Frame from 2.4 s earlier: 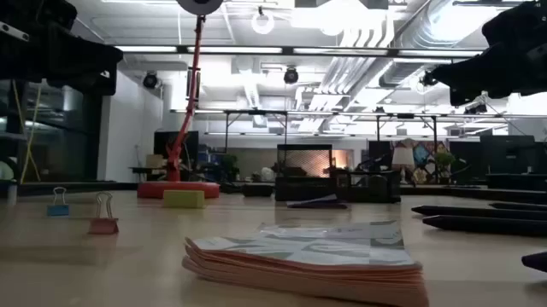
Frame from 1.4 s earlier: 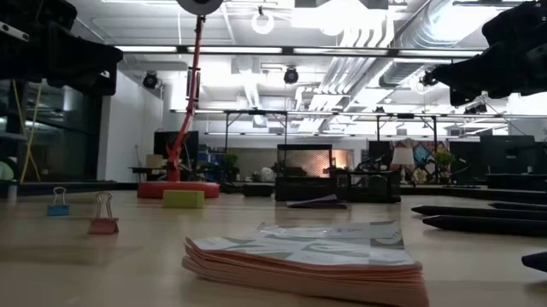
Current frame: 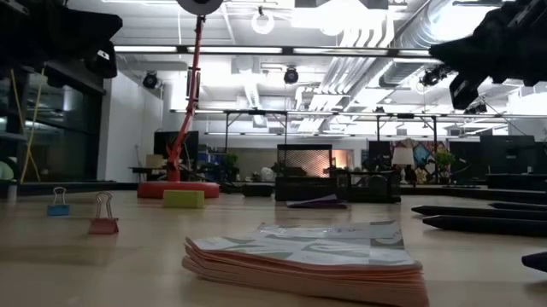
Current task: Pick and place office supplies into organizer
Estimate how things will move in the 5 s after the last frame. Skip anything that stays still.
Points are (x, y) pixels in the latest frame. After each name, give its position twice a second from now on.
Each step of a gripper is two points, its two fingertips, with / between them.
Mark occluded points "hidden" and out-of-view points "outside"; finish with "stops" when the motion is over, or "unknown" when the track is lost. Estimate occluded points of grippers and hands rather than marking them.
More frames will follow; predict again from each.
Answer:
black pen: (487, 213) (487, 213) (487, 213) (487, 213) (487, 213) (487, 213) (487, 213) (487, 213) (487, 212) (482, 211) (435, 179)
robot's left gripper: (125, 25)/(125, 25) (126, 26)/(126, 26) (126, 26)/(126, 26) (133, 31)/(133, 31) (132, 30)/(132, 30) (133, 33)/(133, 33) stops
robot's right gripper: (431, 50)/(431, 50) (419, 66)/(419, 66) (436, 96)/(436, 96) (518, 153)/(518, 153) outside outside outside outside outside outside (465, 185)/(464, 185)

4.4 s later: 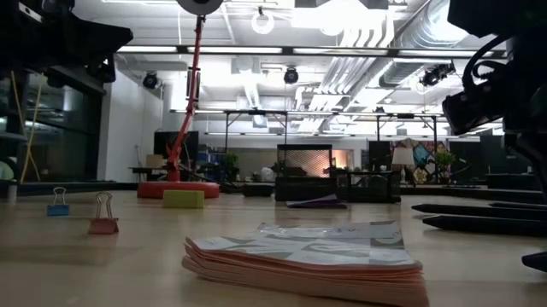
black pen: (486, 211) (453, 194) (371, 126) (323, 98) (300, 92) (278, 85) (259, 80) (254, 84) (249, 83) stops
robot's left gripper: (133, 36)/(133, 36) (133, 35)/(133, 35) (133, 36)/(133, 36) (142, 59)/(139, 56) (158, 69)/(152, 55) (169, 63)/(163, 49) (200, 66)/(198, 52) (222, 71)/(221, 60) (222, 74)/(221, 64) (222, 70)/(222, 60) (222, 64)/(222, 63)
robot's right gripper: outside (493, 202)/(492, 202) (389, 126)/(389, 126) (351, 113)/(351, 113) (324, 105)/(324, 106) (297, 94)/(297, 94) (282, 108)/(282, 108) (278, 112)/(278, 112) (273, 106)/(273, 106) stops

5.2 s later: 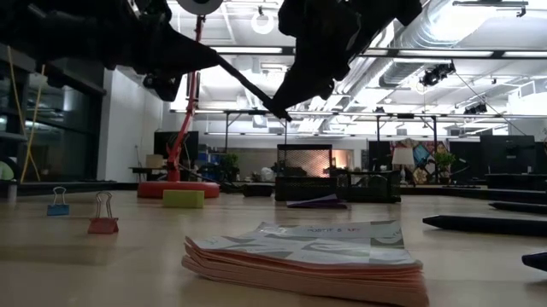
black pen: (249, 84) (250, 95) (252, 86) (254, 78) (256, 69) hidden hidden hidden hidden hidden hidden
robot's left gripper: (222, 64)/(222, 64) (224, 71)/(224, 71) (224, 69)/(224, 69) (225, 59)/(225, 59) (218, 29)/(218, 29) outside outside outside outside outside outside
robot's right gripper: (273, 110)/(273, 110) (273, 120)/(273, 120) (281, 129)/(282, 130) (302, 145)/(304, 145) (297, 139)/(301, 137) (290, 55)/(292, 60) (270, 4)/(270, 12) outside outside outside outside

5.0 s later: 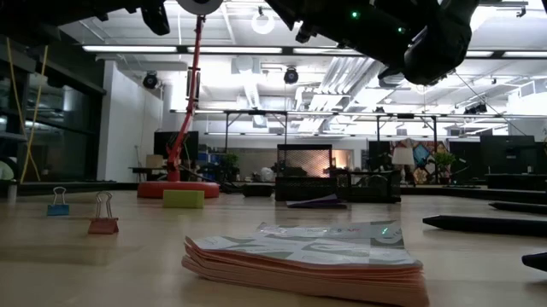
black pen: hidden hidden hidden hidden (235, 45) (282, 52) (319, 77) (319, 81) (307, 110) (305, 132) (303, 153)
robot's left gripper: outside outside outside outside (189, 38)/(195, 31) (184, 60)/(192, 53) (183, 70)/(190, 64) (182, 75)/(189, 69) stops
robot's right gripper: outside outside outside outside (246, 38)/(247, 39) (297, 46)/(298, 46) (328, 62)/(329, 63) (326, 69)/(327, 70) (312, 93)/(313, 93) (311, 115)/(312, 116) (305, 136)/(306, 137)

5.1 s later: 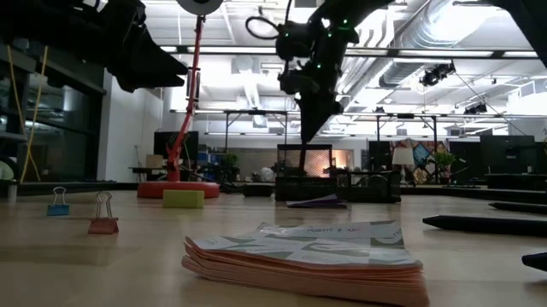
robot's left gripper: (182, 78)/(188, 73) (182, 79)/(188, 74) (181, 81)/(188, 76) (182, 82)/(187, 77) (186, 75)/(189, 69) (187, 73)/(190, 67) (191, 61)/(192, 55) (193, 38)/(194, 30) (195, 31)/(193, 22) stops
robot's right gripper: (304, 141)/(305, 142) (302, 142)/(306, 143) (306, 100)/(309, 101) (331, 52)/(334, 54) (318, 5)/(322, 11) (354, 76)/(352, 84) (457, 111)/(450, 120) outside outside outside outside

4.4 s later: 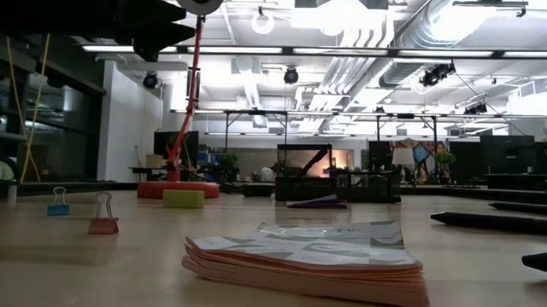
black pen: (514, 224) (504, 224) (495, 224) (476, 211) (443, 178) (410, 146) (373, 109) (339, 74) (324, 77) (318, 102) (314, 108)
robot's left gripper: (195, 32)/(192, 22) (195, 32)/(192, 23) (195, 32)/(192, 23) (195, 32)/(192, 23) (195, 32)/(192, 22) (195, 32)/(192, 22) (195, 39)/(191, 29) (194, 48)/(190, 38) (193, 53)/(190, 43) stops
robot's right gripper: outside outside outside outside (535, 206)/(535, 206) (474, 175)/(474, 175) (393, 90)/(393, 90) (356, 68)/(356, 68) (343, 72)/(343, 72) (333, 84)/(333, 84) (335, 91)/(335, 91)

